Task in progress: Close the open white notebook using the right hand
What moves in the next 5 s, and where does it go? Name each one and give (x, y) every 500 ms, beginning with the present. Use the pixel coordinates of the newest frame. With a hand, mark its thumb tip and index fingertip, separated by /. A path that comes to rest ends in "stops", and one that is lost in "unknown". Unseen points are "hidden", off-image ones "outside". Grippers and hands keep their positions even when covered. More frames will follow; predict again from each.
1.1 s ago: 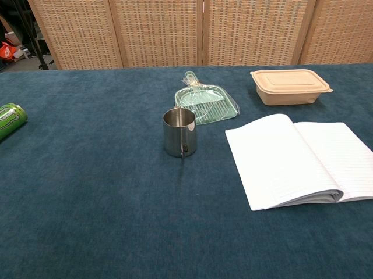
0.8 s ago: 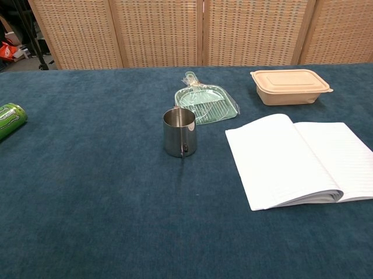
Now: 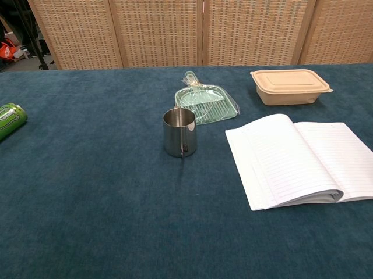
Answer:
white notebook with yellow spine: (308, 162) (308, 162) (308, 162) (308, 162) (308, 162) (308, 162) (308, 162) (308, 162) (308, 162) (308, 161) (310, 152)
right robot hand: outside outside (371, 204)/(346, 125) (342, 200)/(315, 125) (324, 201)/(302, 129) (317, 204)/(298, 134) (310, 212)/(291, 142) (299, 215)/(281, 146) (291, 214)/(274, 148) (291, 206)/(275, 144) (291, 189)/(276, 139)

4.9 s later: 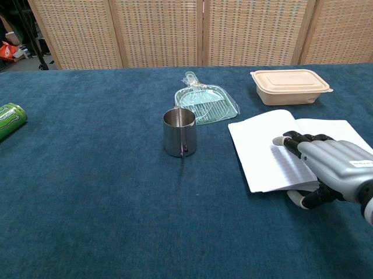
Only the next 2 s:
white notebook with yellow spine: (309, 154) (315, 144) (326, 137) (342, 141) (342, 150)
right robot hand: (288, 192)/(274, 141) (300, 173)/(287, 126) (314, 146)/(307, 96) (347, 123)/(344, 72) (372, 121)/(370, 70)

